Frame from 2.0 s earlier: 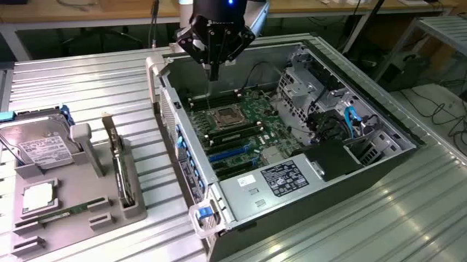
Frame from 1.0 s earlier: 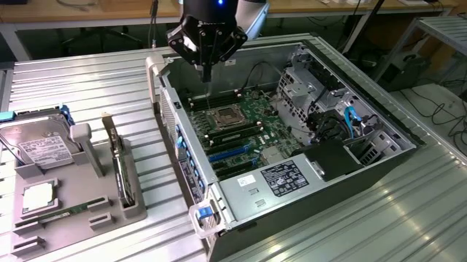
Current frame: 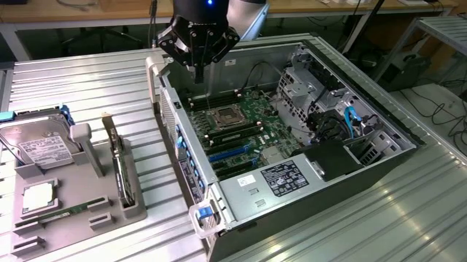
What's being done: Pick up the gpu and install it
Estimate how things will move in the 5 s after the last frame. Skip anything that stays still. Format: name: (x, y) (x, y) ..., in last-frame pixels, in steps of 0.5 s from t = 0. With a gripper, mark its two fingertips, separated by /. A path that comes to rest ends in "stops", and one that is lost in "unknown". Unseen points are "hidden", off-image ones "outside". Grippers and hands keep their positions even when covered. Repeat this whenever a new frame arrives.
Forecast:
gripper: (198, 80)/(197, 80) (195, 81)/(195, 81) (193, 81)/(193, 81) (191, 81)/(190, 81) (188, 82)/(188, 82) (185, 82)/(185, 83) (183, 83)/(182, 83) (180, 84)/(179, 84) (177, 84)/(177, 84) (175, 85)/(174, 85) (173, 85)/(172, 85)

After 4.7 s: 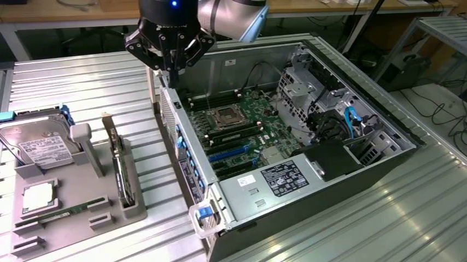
gripper: (174, 85)/(174, 85) (172, 85)/(171, 85) (169, 86)/(169, 86) (166, 87)/(165, 87) (161, 88)/(161, 88) (158, 90)/(157, 90) (155, 92)/(155, 92) (151, 94)/(151, 94) (146, 96)/(146, 96) (142, 98)/(142, 98) (138, 99)/(137, 99)

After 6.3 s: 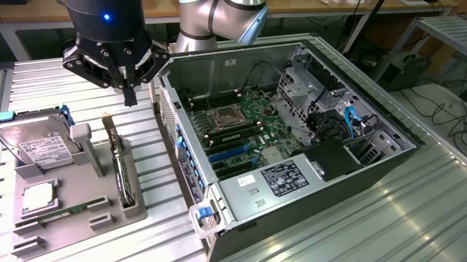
gripper: (132, 102)/(132, 102) (127, 104)/(126, 104) (119, 106)/(119, 106) (110, 108)/(110, 108) (103, 109)/(102, 109) (95, 111)/(94, 111) (88, 112)/(87, 112) (87, 113)/(87, 113) (87, 113)/(87, 113) (87, 113)/(87, 113) (94, 111)/(80, 114)

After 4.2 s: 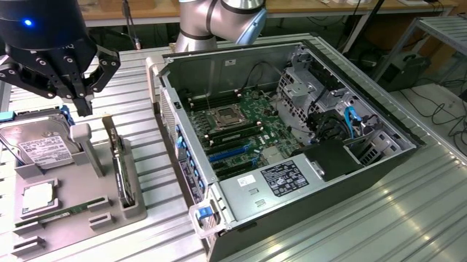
gripper: (87, 113)/(87, 113) (90, 112)/(85, 113) (99, 110)/(75, 114) (105, 108)/(67, 114) (112, 104)/(57, 113) (112, 105)/(57, 115) (113, 109)/(59, 120) (114, 111)/(60, 122) (115, 113)/(61, 124) (114, 118)/(65, 128) (115, 121)/(67, 131)

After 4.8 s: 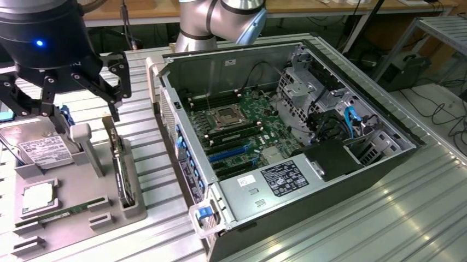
gripper: (115, 120)/(66, 130) (113, 124)/(71, 133) (114, 125)/(73, 135) (115, 128)/(74, 137) (116, 132)/(77, 142) (118, 136)/(79, 146) (119, 140)/(81, 150) (120, 143)/(83, 153) (121, 146)/(85, 156) (123, 149)/(87, 159) (125, 152)/(90, 162)

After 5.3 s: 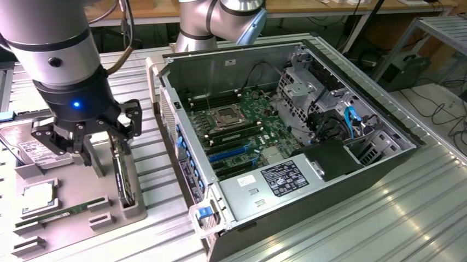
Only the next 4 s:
gripper: (127, 153)/(92, 163) (129, 156)/(94, 165) (130, 159)/(96, 168) (131, 162)/(98, 172) (131, 163)/(98, 173) (132, 166)/(100, 175) (133, 169)/(101, 178) (134, 170)/(103, 180) (133, 172)/(107, 180)

